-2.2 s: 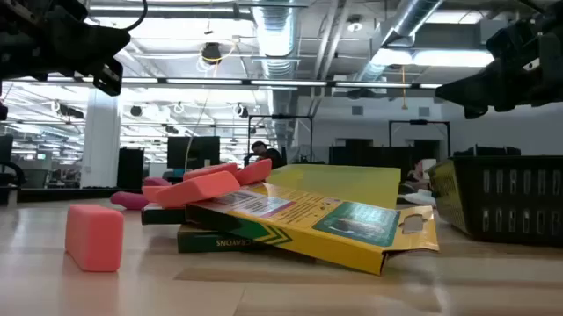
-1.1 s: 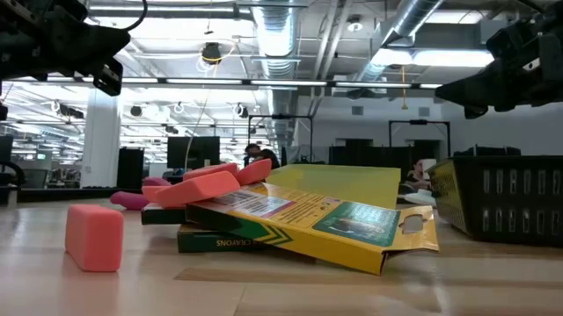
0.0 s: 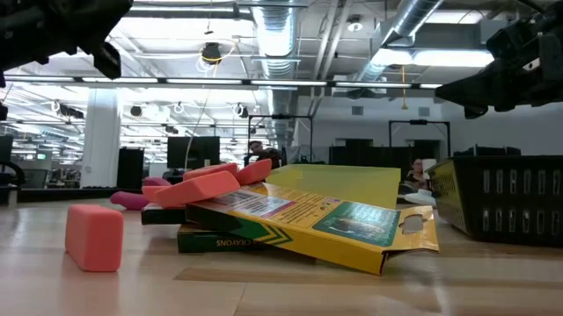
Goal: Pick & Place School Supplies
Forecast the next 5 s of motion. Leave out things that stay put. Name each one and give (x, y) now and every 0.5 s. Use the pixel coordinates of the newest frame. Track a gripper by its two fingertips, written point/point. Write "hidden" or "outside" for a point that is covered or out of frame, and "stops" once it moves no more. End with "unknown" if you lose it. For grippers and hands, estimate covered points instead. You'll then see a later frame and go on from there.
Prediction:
robot's left gripper: (132, 6)/(131, 5) (139, 13)/(139, 11) (137, 4)/(136, 3) (138, 4)/(137, 3) outside (142, 1)/(141, 0) outside (245, 34)/(245, 33) outside (237, 29)/(238, 21) (199, 124)/(192, 117)
robot's right gripper: (435, 94)/(435, 94) (435, 94)/(435, 94) (435, 94)/(435, 94) (435, 93)/(435, 93) outside outside outside outside outside outside outside

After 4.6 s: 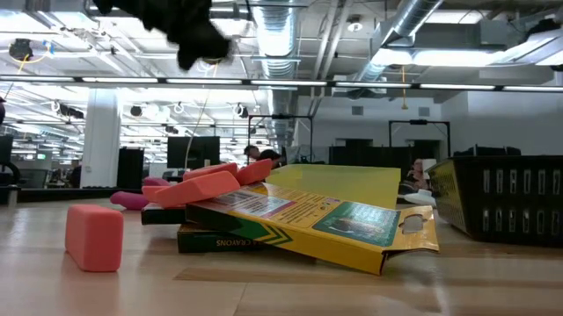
pink-handled pliers: (153, 195) (153, 195) (153, 195) (153, 195) (153, 195) (149, 196) (142, 197) (144, 195) (151, 187) (159, 176) (151, 194)
robot's left gripper: (232, 61)/(233, 51) (187, 132)/(178, 127) (169, 151)/(156, 151) (163, 175)/(149, 177) (167, 176)/(156, 178) (168, 176)/(156, 177) (133, 199)/(118, 201) (157, 188)/(144, 190) (152, 189)/(148, 189) (153, 185)/(152, 185) (163, 136)/(163, 136)

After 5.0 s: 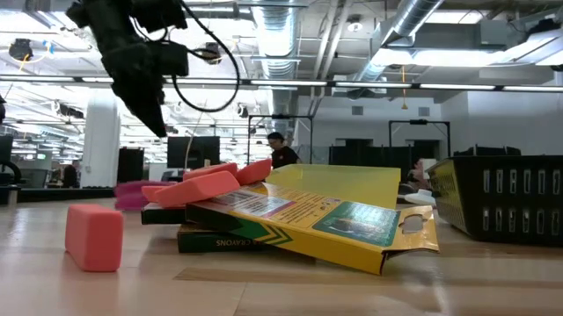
pink-handled pliers: (151, 194) (150, 199) (150, 199) (150, 195) (158, 173) (111, 135) (64, 97) hidden hidden hidden hidden
robot's left gripper: (163, 136)/(163, 136) (148, 159)/(146, 157) (157, 192)/(153, 191) (156, 203)/(155, 204) (163, 185)/(162, 185) (123, 126)/(124, 125) (46, 112)/(47, 110) outside outside outside outside

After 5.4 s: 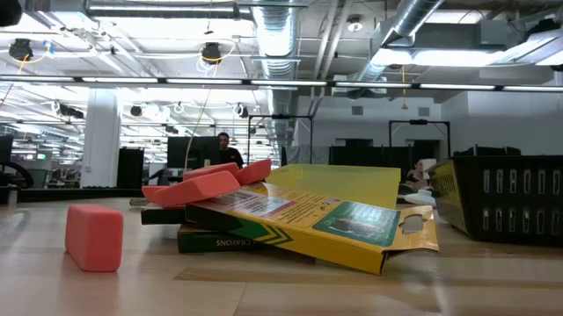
robot's left gripper: outside outside outside (96, 87)/(74, 92) (144, 151)/(135, 150) (163, 161)/(154, 158) (160, 180)/(157, 179) (162, 190)/(156, 194) (159, 193)/(156, 192) (157, 206)/(154, 205) (159, 214)/(157, 215)

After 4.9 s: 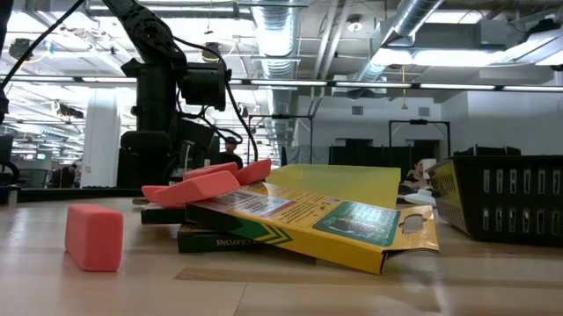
pink-handled pliers: (171, 199) (189, 183) (146, 75) hidden hidden hidden hidden hidden hidden hidden hidden
robot's left gripper: (158, 213)/(155, 215) (177, 186)/(176, 186) (124, 99)/(114, 93) outside outside outside outside outside outside outside (153, 39)/(147, 18)

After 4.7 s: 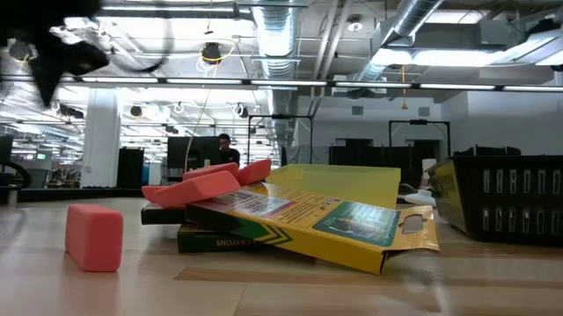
robot's left gripper: (49, 108)/(7, 97) (193, 8)/outside (236, 25)/(241, 5) (240, 30)/(245, 11) (239, 32)/(245, 12) (240, 22)/outside (239, 18)/outside (239, 16)/outside (239, 17)/outside (239, 15)/outside (234, 22)/outside
robot's right gripper: outside outside (351, 14)/(356, 27) (343, 62)/(347, 79) (340, 94)/(349, 115) (276, 133)/(291, 158) (278, 154)/(298, 181) (284, 163)/(304, 188) (287, 177)/(308, 200) (283, 175)/(303, 199) (257, 200)/(279, 226)

